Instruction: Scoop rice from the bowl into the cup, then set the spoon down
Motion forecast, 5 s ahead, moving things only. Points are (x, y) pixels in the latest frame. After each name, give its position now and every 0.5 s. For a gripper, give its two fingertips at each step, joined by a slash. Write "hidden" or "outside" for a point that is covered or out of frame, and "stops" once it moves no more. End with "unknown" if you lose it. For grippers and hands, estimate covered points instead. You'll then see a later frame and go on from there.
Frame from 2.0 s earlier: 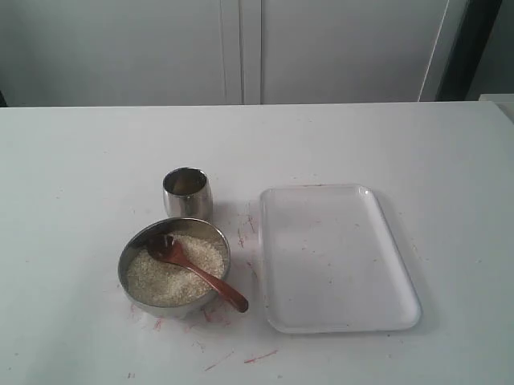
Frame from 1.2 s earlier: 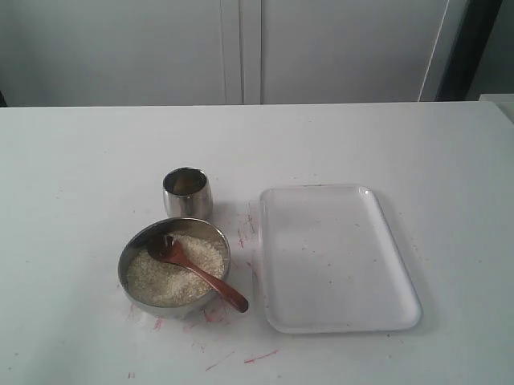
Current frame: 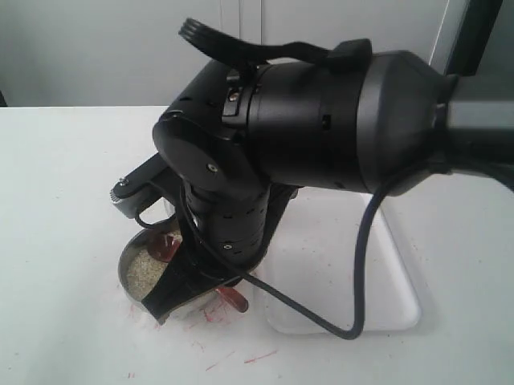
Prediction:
brown wooden spoon: (196, 271) (196, 271) (196, 271) (196, 271) (196, 271) (196, 271) (198, 271) (196, 269) (182, 261) (192, 244) (214, 231)
robot's right gripper: (229, 276)/(230, 276) (221, 283)/(232, 272) (207, 294)/(240, 261) (210, 313)/(239, 279) (213, 321)/(241, 286) (209, 316)/(236, 283) (219, 305)/(234, 287) (234, 302)/(245, 288) (242, 284)/(253, 265) (222, 249)/(227, 227) (271, 249)/(271, 232)

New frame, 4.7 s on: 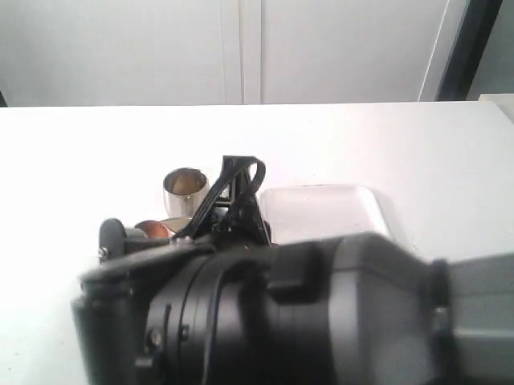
brown wooden spoon: (202, 234) (221, 229) (236, 230) (228, 240) (215, 240) (203, 249) (207, 276) (203, 273) (201, 253) (210, 230) (219, 208)
robot's right gripper: (252, 258)/(253, 238) (286, 236)/(285, 219) (276, 240)/(276, 223) (262, 246)/(261, 230) (258, 252)/(257, 237) (245, 271)/(246, 254) (243, 303)/(249, 287) (240, 304)/(247, 288) (238, 282)/(247, 266) (267, 268)/(277, 251) (300, 274)/(311, 258)

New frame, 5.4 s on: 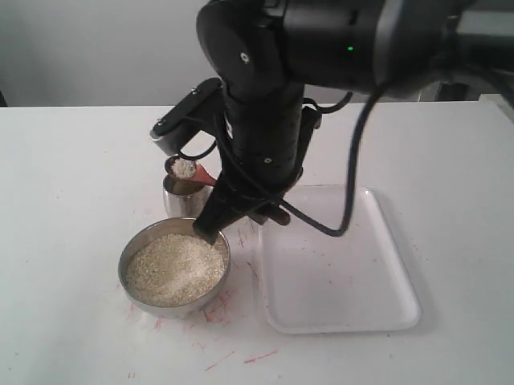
brown wooden spoon: (226, 190) (222, 173) (238, 173) (243, 175) (234, 170) (234, 166) hidden hidden hidden (218, 158) (224, 152)
robot's right gripper: (259, 222)/(270, 209) (249, 197)/(258, 185) (263, 188)/(270, 175) (271, 200)/(277, 187) (270, 183)/(275, 170) (272, 175)/(276, 162) (270, 162)/(272, 148) (274, 161)/(276, 146) (273, 168)/(274, 153) (264, 183)/(265, 169) (264, 165)/(266, 152)

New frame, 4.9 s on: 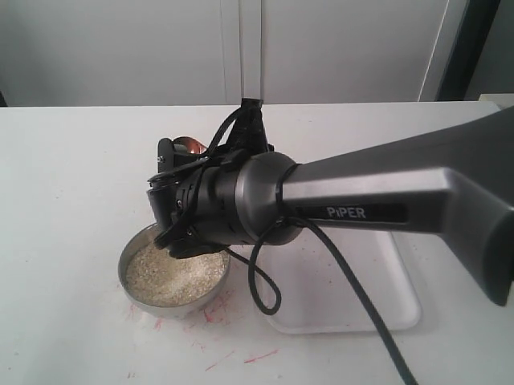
brown wooden spoon: (222, 150) (232, 160) (229, 160) (239, 166) (250, 171) (323, 130) (392, 120) (382, 200) (356, 221) (342, 231) (327, 239)
robot's right gripper: (265, 170)/(267, 156) (271, 174)/(272, 160) (269, 174)/(270, 160) (259, 186)/(264, 172) (279, 207)/(290, 197) (336, 170)/(351, 162) (427, 175)/(448, 170) (385, 251)/(403, 250) (345, 265)/(360, 263) (339, 266)/(354, 264) (331, 271)/(345, 269)

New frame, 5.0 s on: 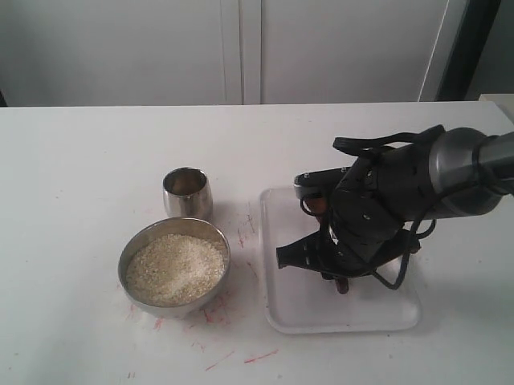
robot's right gripper: (331, 271)/(345, 269) (335, 274)/(349, 272) (333, 275)/(351, 273) (332, 240)/(351, 239) (385, 226)/(409, 224) (509, 291)/outside outside outside outside outside outside

